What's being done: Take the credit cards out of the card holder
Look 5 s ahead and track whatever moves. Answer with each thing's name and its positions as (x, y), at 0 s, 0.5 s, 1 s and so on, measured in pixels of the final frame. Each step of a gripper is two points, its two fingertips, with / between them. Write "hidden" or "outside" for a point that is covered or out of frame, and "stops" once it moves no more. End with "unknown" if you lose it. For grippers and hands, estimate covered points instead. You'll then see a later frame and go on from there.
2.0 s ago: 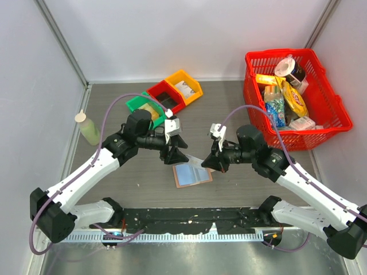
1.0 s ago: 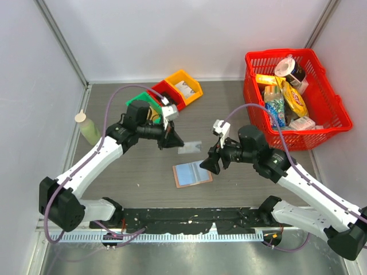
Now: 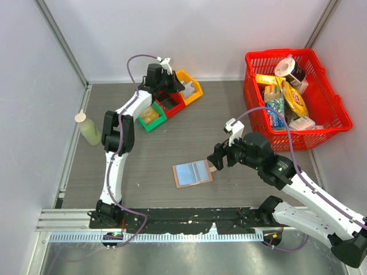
robot's left gripper: (185, 88)/(185, 88) (185, 83)/(186, 83) (178, 85)/(186, 85) (176, 115)/(186, 114) (182, 164)/(188, 164) (183, 175)/(184, 175) (185, 176)/(185, 176) (172, 172)/(175, 172) (166, 168)/(170, 167) (166, 168)/(169, 168) (180, 169)/(182, 169)
robot's right gripper: (208, 157)/(222, 147) (208, 158)/(221, 149) (211, 156)/(225, 149) (203, 163)/(215, 159) (200, 168)/(210, 167) (200, 170)/(206, 169) (198, 171)/(200, 170) (185, 174)/(191, 172) (179, 173)/(187, 170) (176, 173)/(184, 171) (187, 161)/(195, 158)

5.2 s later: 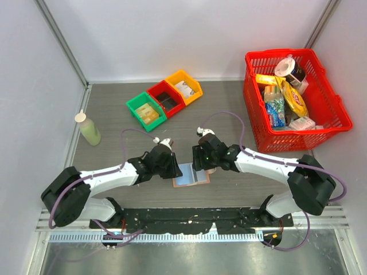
silver credit card: (200, 172) (200, 172) (196, 172) (192, 172) (186, 174) (185, 174) (186, 174) (188, 174) stops
robot's right gripper: (193, 167)/(203, 164) (195, 172)/(205, 170) (194, 173)/(202, 171) (188, 169)/(194, 168) (188, 169)/(192, 168) (198, 164)/(206, 162) (188, 172)/(194, 171) stops

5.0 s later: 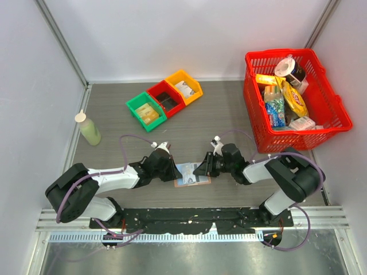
silver credit card: (189, 174) (190, 174) (191, 174) (192, 174) (193, 174) (195, 174) (204, 174) (211, 162) (208, 160) (207, 162) (199, 147)
robot's left gripper: (181, 176)/(181, 176) (181, 176)/(181, 176) (182, 175)/(183, 175) (187, 172)/(187, 172) (187, 172)/(187, 172) (187, 172)/(187, 172) (186, 172)/(186, 172) (183, 148)/(197, 153) (191, 145)/(195, 163) (207, 155)/(205, 165) (199, 145)/(199, 145)
robot's right gripper: (194, 173)/(196, 173) (193, 173)/(193, 173) (195, 174)/(195, 174) (195, 174)/(196, 174) (196, 175)/(196, 175) (198, 175)/(198, 175) (208, 174)/(208, 174) (215, 163)/(216, 163) (214, 160)/(214, 160) (212, 163)/(212, 163) (210, 159)/(217, 149)

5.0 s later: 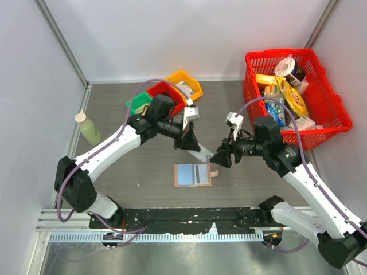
silver credit card: (201, 153) (180, 96) (186, 87) stops
silver credit card: (201, 174) (201, 174) (201, 174) (201, 174) (201, 174) (201, 174) (201, 174) (198, 173) (191, 173) (187, 174) (187, 175)
robot's left gripper: (201, 149)/(201, 149) (179, 95)/(179, 95) (184, 80)/(184, 80) (180, 82)/(188, 80) (173, 83)/(184, 82) (178, 153)/(186, 154) (184, 172)/(188, 173) (183, 177)/(184, 177) (182, 177)/(183, 178) (175, 174)/(177, 174) (181, 173)/(182, 173)
robot's right gripper: (211, 160)/(216, 151) (211, 150)/(223, 144) (209, 149)/(222, 145) (211, 151)/(223, 147) (210, 153)/(222, 150) (199, 171)/(210, 169) (199, 172)/(209, 172) (200, 172)/(204, 172) (187, 171)/(191, 170) (187, 173)/(193, 172) (191, 173)/(196, 174)

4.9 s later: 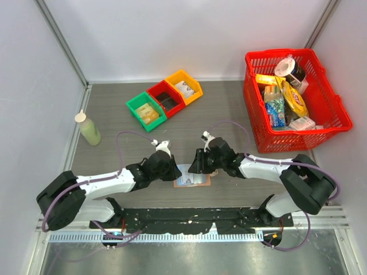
silver credit card: (187, 175) (189, 175) (189, 175) (199, 171) (205, 165) (207, 163) (207, 165) (202, 145) (186, 94) (185, 90) (186, 90)
robot's left gripper: (180, 173)/(181, 173) (182, 175)/(182, 175) (182, 174)/(182, 174) (181, 174)/(181, 174) (181, 153)/(194, 158) (195, 147)/(199, 163) (202, 163)/(202, 168) (197, 149)/(197, 149) (186, 97)/(186, 97) (186, 82)/(187, 82) (182, 83)/(189, 80)
robot's right gripper: (189, 171)/(194, 171) (192, 174)/(195, 175) (193, 174)/(194, 174) (204, 171)/(204, 171) (210, 166)/(211, 166) (211, 162)/(211, 162) (211, 164)/(211, 164) (211, 156)/(218, 149) (219, 144)/(233, 140) stops

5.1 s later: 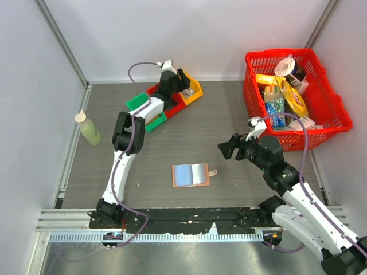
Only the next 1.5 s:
robot's left gripper: (181, 83)/(189, 80) (162, 79)/(179, 74) (113, 115)/(133, 107) (90, 141)/(110, 133)
robot's right gripper: (219, 145)/(233, 142) (234, 141)/(250, 140) (255, 137)/(273, 140) (260, 137)/(279, 141)

